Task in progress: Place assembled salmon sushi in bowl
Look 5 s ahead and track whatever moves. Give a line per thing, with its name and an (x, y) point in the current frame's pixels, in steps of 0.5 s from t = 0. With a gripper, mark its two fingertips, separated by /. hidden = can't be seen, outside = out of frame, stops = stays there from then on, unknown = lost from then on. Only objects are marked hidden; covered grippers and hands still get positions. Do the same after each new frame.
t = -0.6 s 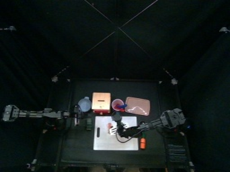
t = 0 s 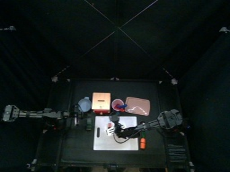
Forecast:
robot's left gripper: (90, 115)/(90, 115) (90, 115)/(90, 115) (90, 114)/(91, 121) (102, 120)/(105, 123) (108, 124)/(113, 125) (109, 120)/(113, 123) (111, 112)/(114, 116) (114, 111)/(115, 118) (114, 107)/(115, 112) (112, 108)/(114, 112) (111, 110)/(113, 115)
robot's right gripper: (107, 128)/(114, 126) (105, 130)/(113, 127) (113, 127)/(120, 123) (128, 123)/(134, 118) (131, 122)/(138, 118) (131, 122)/(138, 118) (131, 122)/(138, 118) (131, 122)/(137, 118) stops

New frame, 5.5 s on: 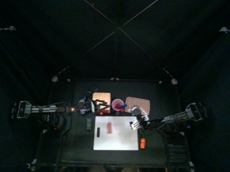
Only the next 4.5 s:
salmon sushi: (110, 128) (110, 128) (110, 128) (110, 128) (110, 128) (110, 128) (107, 127) (102, 127) hidden hidden
robot's left gripper: (105, 101)/(106, 104) (102, 94)/(103, 100) (107, 103)/(108, 107) (102, 113)/(108, 116) (102, 123)/(109, 125) (108, 125)/(115, 128) (108, 125)/(114, 128) (97, 120)/(103, 123) (83, 105)/(89, 106) (83, 103)/(88, 104)

